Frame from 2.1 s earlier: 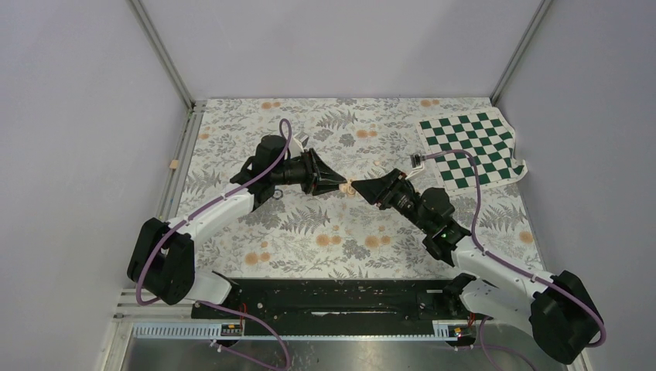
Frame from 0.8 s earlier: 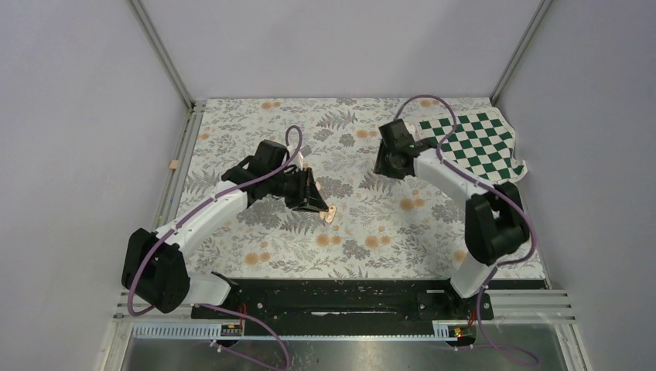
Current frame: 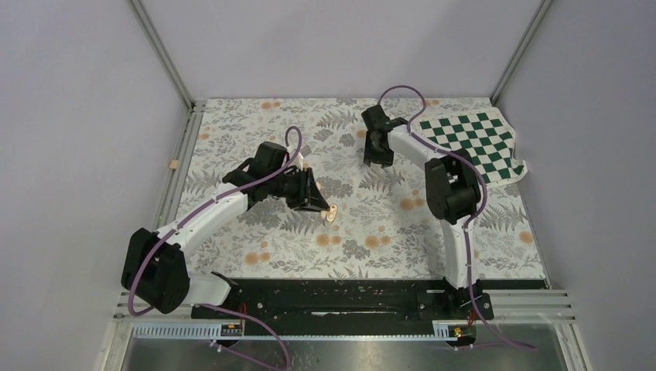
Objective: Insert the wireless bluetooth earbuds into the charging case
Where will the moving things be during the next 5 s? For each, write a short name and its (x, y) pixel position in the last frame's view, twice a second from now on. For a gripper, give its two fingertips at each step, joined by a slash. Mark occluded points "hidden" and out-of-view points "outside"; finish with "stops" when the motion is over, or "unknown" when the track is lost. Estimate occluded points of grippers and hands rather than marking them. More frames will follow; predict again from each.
beige charging case: (329, 213) (330, 213) (331, 213) (331, 214) (330, 213) (336, 216) (342, 211) stops
beige earbud: (333, 209) (334, 209) (335, 209) (336, 210) (335, 209) (340, 213) stops
beige earbud: (378, 165) (378, 165) (378, 165) (381, 172) (386, 183) (378, 206) (357, 209) (345, 204) stops
robot's left gripper: (325, 209)/(328, 208) (326, 208)/(330, 207) (327, 209)/(330, 207) (327, 210)/(331, 208) (327, 209)/(330, 209) (331, 211)/(335, 212) (340, 203)/(344, 204) stops
robot's right gripper: (371, 165)/(383, 166) (373, 165)/(383, 166) (375, 165)/(381, 166) (376, 163)/(380, 164) (380, 183)/(384, 184) (377, 205)/(381, 206) (355, 209)/(358, 211) (343, 202)/(344, 206) (344, 203)/(344, 207) (348, 197)/(347, 202) (349, 198)/(348, 202)

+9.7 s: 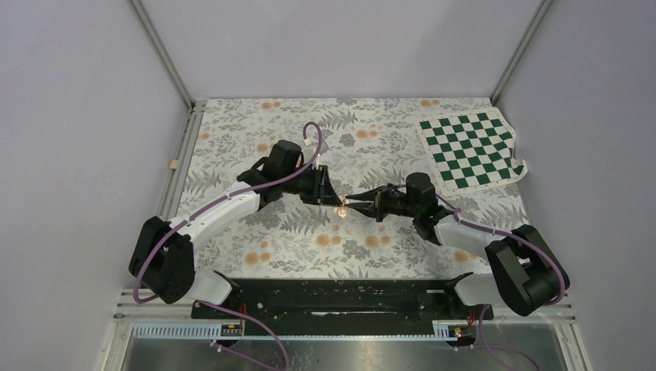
beige charging case: (341, 209) (340, 208) (341, 209) (340, 208) (341, 206) (342, 205) (342, 204) (343, 202) (344, 200) (345, 196) (346, 192)
beige earbud: (342, 213) (341, 212) (342, 213) (341, 212) (341, 210) (342, 209) (342, 209) (343, 207) (344, 205) (346, 201) (348, 197)
robot's left gripper: (337, 203)/(341, 203) (337, 203)/(341, 203) (337, 203)/(341, 203) (337, 203)/(341, 203) (338, 201)/(341, 201) (338, 200)/(342, 201) (339, 199)/(342, 201) (338, 198)/(342, 200) (339, 198)/(342, 201) (341, 194)/(344, 196) (344, 191)/(347, 193)
robot's right gripper: (346, 198)/(346, 202) (345, 198)/(345, 202) (345, 199)/(345, 204) (345, 199)/(344, 203) (345, 197)/(345, 201) (347, 196)/(347, 200) (348, 195)/(347, 199) (348, 193)/(347, 198) (349, 193)/(348, 198) (349, 188)/(348, 193) (351, 184)/(350, 188)

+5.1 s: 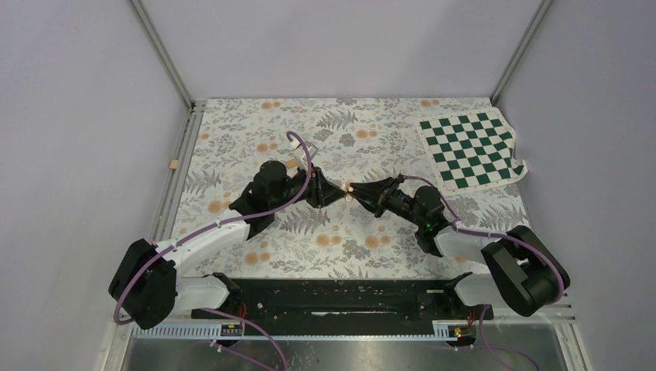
beige charging case: (346, 192) (346, 196) (344, 203) (343, 211) (342, 215) (341, 217) stops
beige earbud: (348, 197) (348, 200) (345, 207) (343, 215) (342, 219) (341, 221) stops
beige earbud: (351, 189) (350, 194) (351, 204) (351, 210) (349, 214) (348, 215) stops
robot's left gripper: (343, 191)/(346, 193) (342, 195)/(345, 197) (339, 201)/(342, 204) (337, 211)/(340, 214) (335, 211)/(339, 213) (334, 212)/(337, 214) (335, 213)/(339, 215) stops
robot's right gripper: (351, 184)/(349, 188) (351, 189)/(350, 193) (351, 198)/(350, 202) (351, 203)/(350, 207) (349, 212)/(349, 216) stops

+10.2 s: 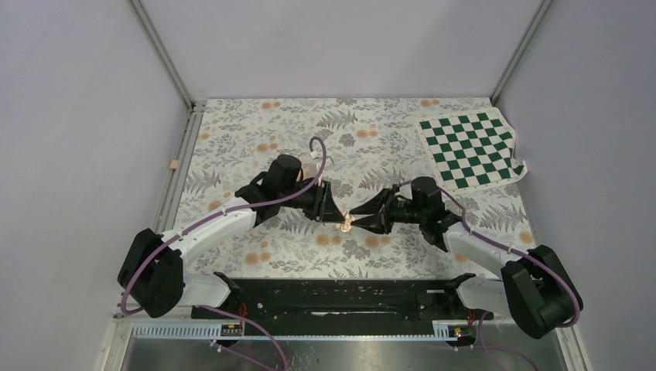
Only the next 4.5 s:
robot's right gripper: (350, 211)/(351, 222) (355, 216)/(357, 226) (368, 209)/(370, 210) (362, 218)/(362, 218) (353, 211)/(353, 212) (346, 208)/(346, 208) (345, 208)/(346, 208) (346, 209)/(346, 209) (348, 210)/(348, 210) (351, 213)/(352, 213)

